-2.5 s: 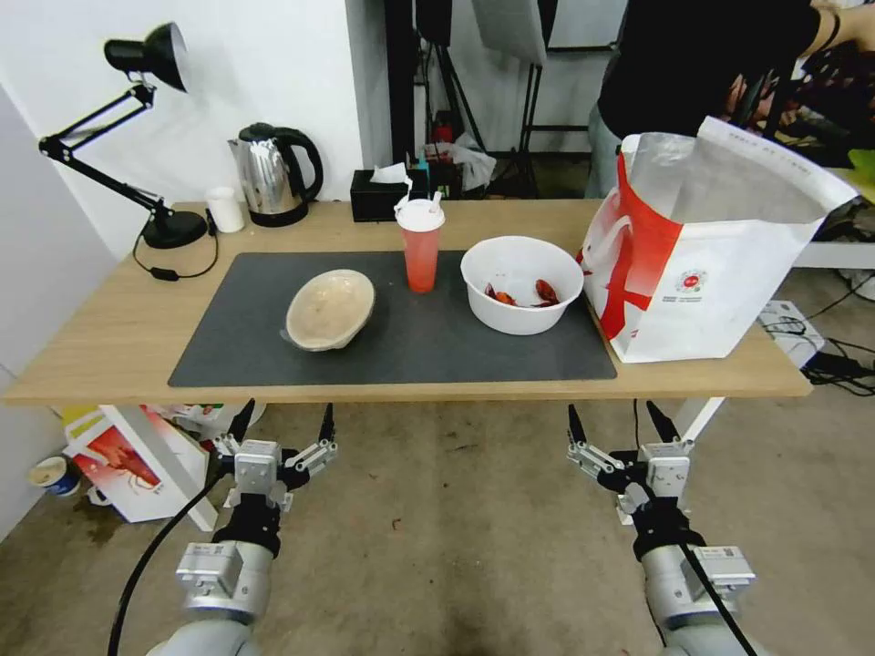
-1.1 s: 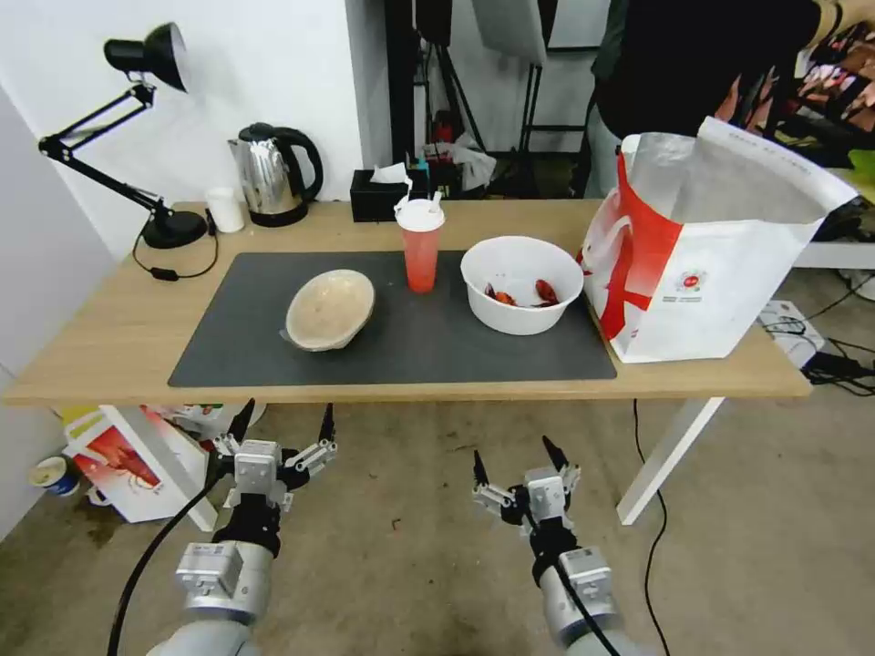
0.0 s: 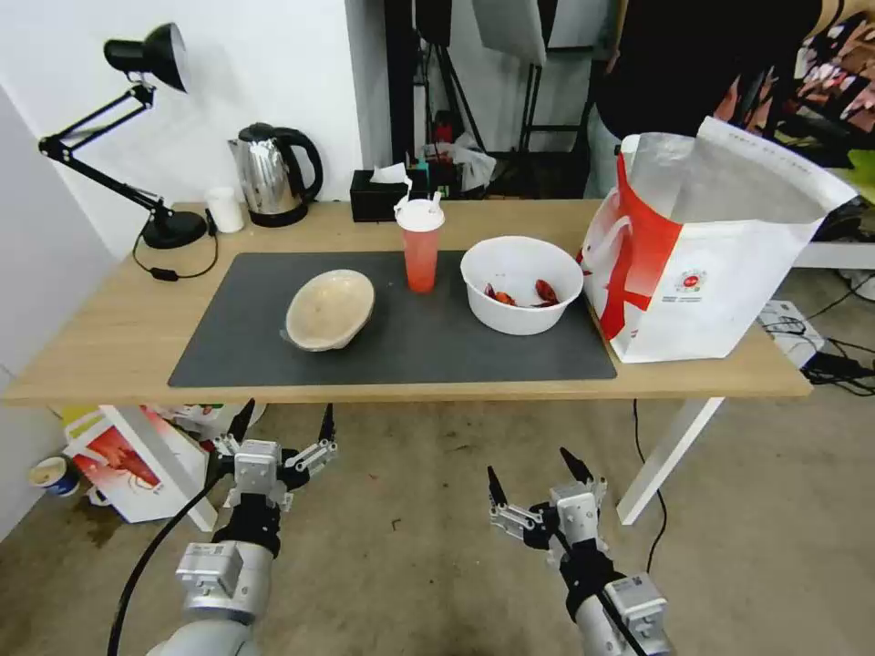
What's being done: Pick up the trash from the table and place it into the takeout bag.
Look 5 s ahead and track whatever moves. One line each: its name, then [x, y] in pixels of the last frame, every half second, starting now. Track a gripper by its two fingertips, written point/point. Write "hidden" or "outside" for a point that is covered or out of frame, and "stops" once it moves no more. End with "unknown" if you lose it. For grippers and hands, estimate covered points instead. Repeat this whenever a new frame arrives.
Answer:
robot's right gripper: [558, 447]/[489, 464] [567, 433]/[495, 450] [582, 408]/[505, 426] [582, 378]/[505, 397] [615, 314]/[535, 335] [621, 281]/[540, 304] [583, 243]/[511, 274] [493, 200]/[441, 238] [492, 221]/[447, 257] [502, 232]/[454, 263] [495, 247]/[450, 277]

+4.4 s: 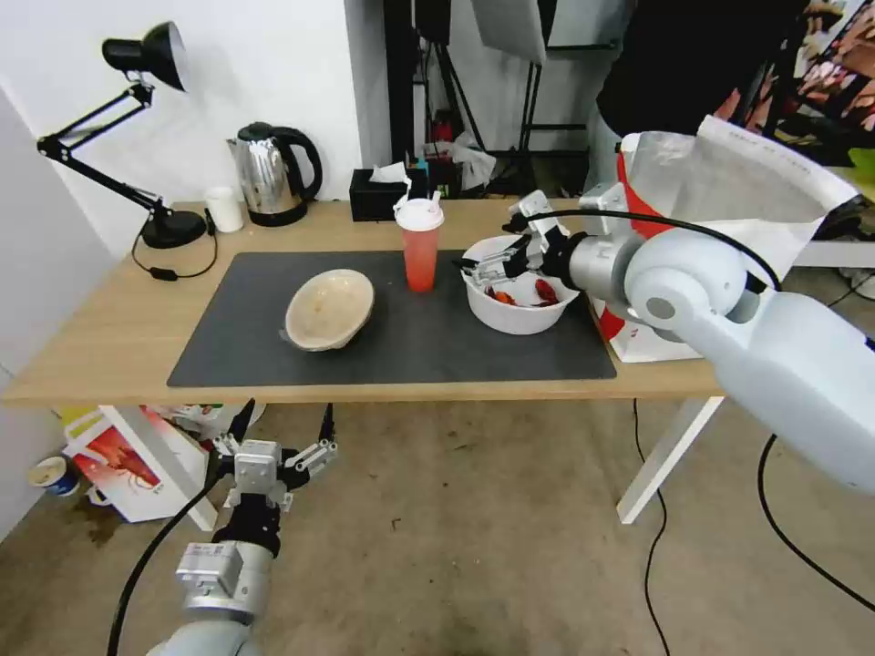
robot's right gripper: [502, 229]/[454, 261] [496, 245]/[451, 275] [498, 246]/[453, 278] [501, 265]/[459, 298] [502, 256]/[465, 291] [495, 262]/[461, 299] [484, 273]/[451, 311] [485, 280]/[453, 317] [493, 281]/[463, 316] [508, 277]/[480, 313] [513, 281]/[486, 317]

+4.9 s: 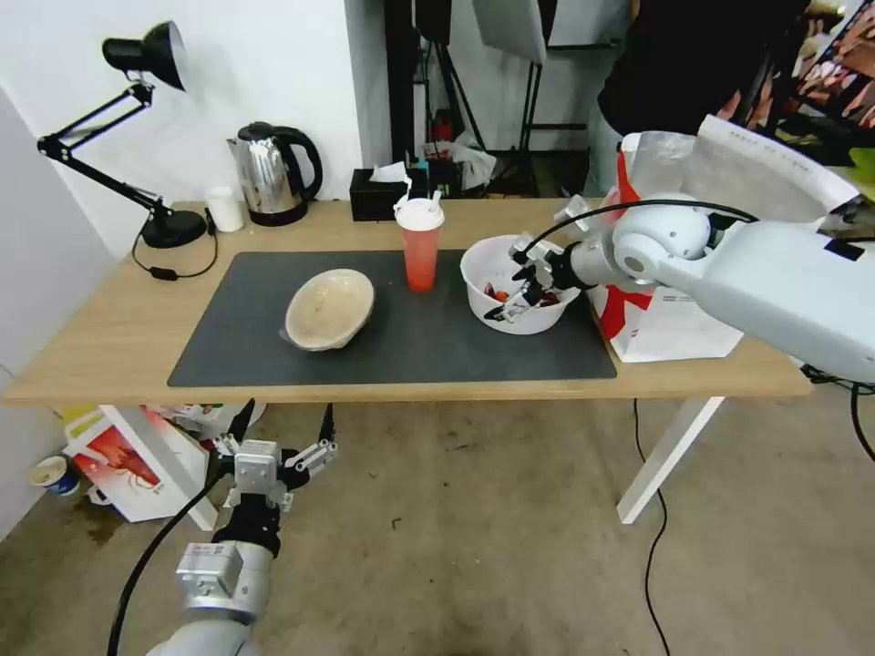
white plastic bowl: [521, 284] [521, 284] [521, 284] [521, 284] [523, 284] [524, 283] [521, 283] [517, 281] [516, 264] [512, 231] [507, 198]
robot's right gripper: [512, 280]/[485, 316] [516, 287]/[489, 323] [517, 290]/[491, 326] [512, 298]/[491, 326] [503, 307]/[498, 313] [498, 310]/[498, 310] [490, 310]/[490, 310] [487, 305]/[487, 305] [481, 286]/[481, 286] [469, 253]/[469, 253] [467, 211]/[467, 211]

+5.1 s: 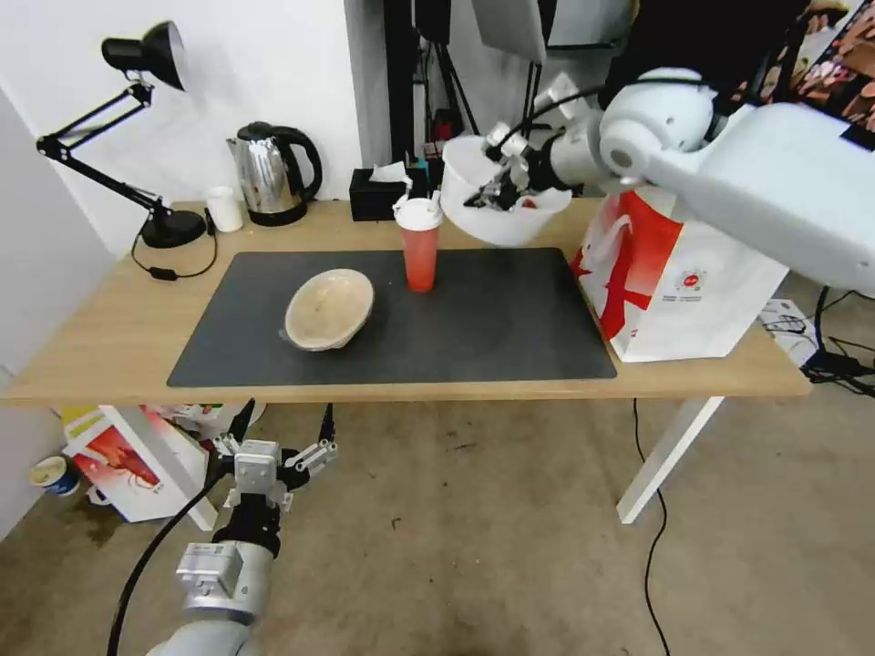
white plastic bowl: [506, 191] [519, 140] [532, 89] [577, 74] [620, 88] [650, 115] [666, 149] [671, 180] [671, 190] [655, 224] [646, 239]
robot's right gripper: [467, 202]/[467, 202] [470, 143]/[470, 144] [486, 93]/[485, 93] [537, 72]/[537, 73] [576, 95]/[575, 95] [615, 115]/[615, 115] [630, 148]/[630, 148] [633, 183]/[633, 183] [636, 185]/[634, 187] [656, 157]/[626, 176] [668, 143]/[620, 174]

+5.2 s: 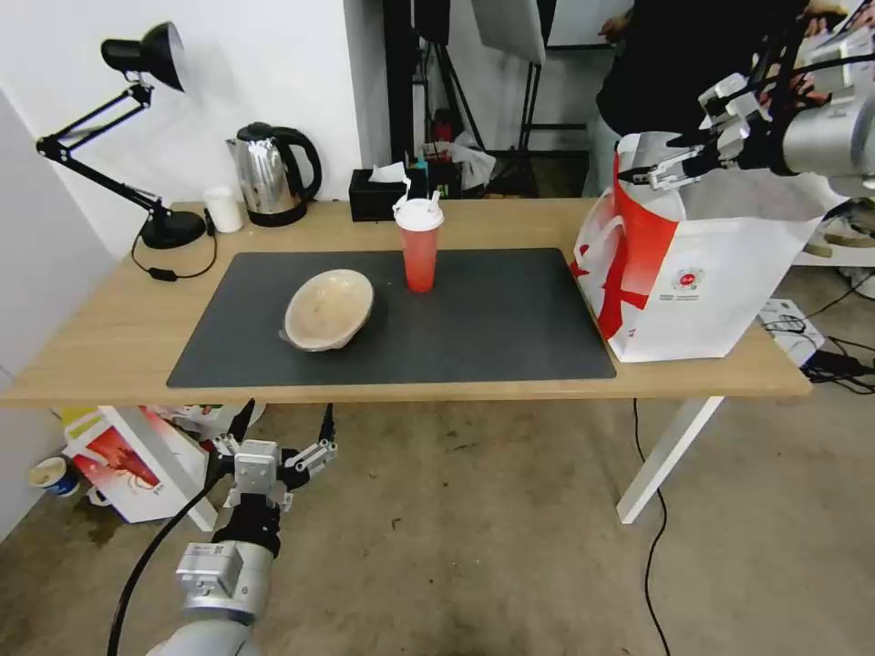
robot's right gripper: [666, 144]/[618, 175] [659, 125]/[609, 155] [652, 23]/[591, 41] [592, 55]/[525, 72] [551, 80]/[486, 92] [507, 97]/[442, 94] [537, 161]/[466, 164] [568, 206]/[493, 208] [617, 232]/[530, 237] [623, 287]/[532, 295] [626, 347]/[532, 355]

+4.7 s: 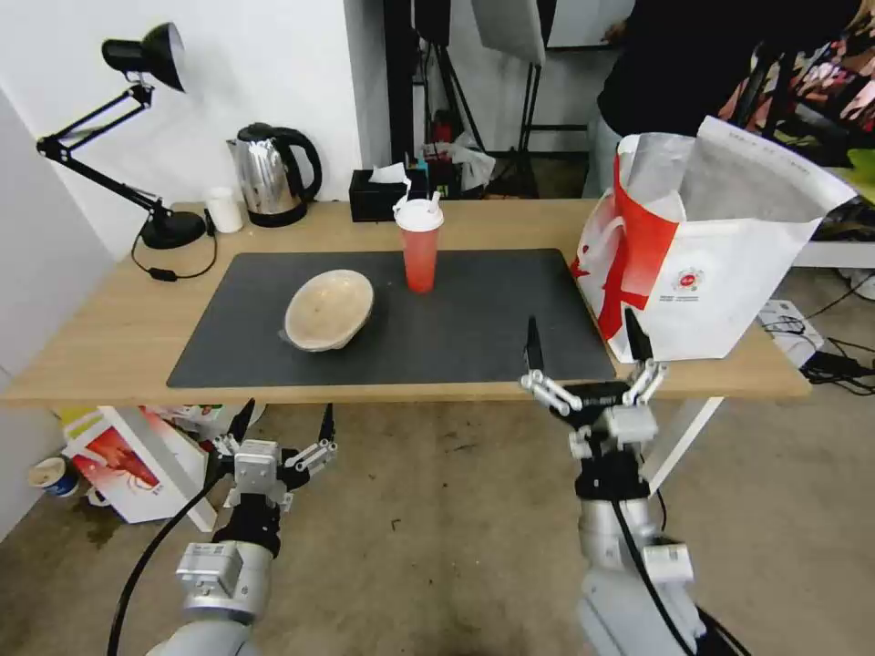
robot's right gripper: [625, 310]/[532, 319] [615, 375]/[525, 385] [604, 407]/[518, 415] [600, 419]/[515, 427] [601, 416]/[516, 424] [603, 415]/[518, 421] [606, 413]/[520, 417] [614, 405]/[527, 407] [640, 382]/[543, 386] [670, 336]/[566, 343] [558, 265]/[482, 300]

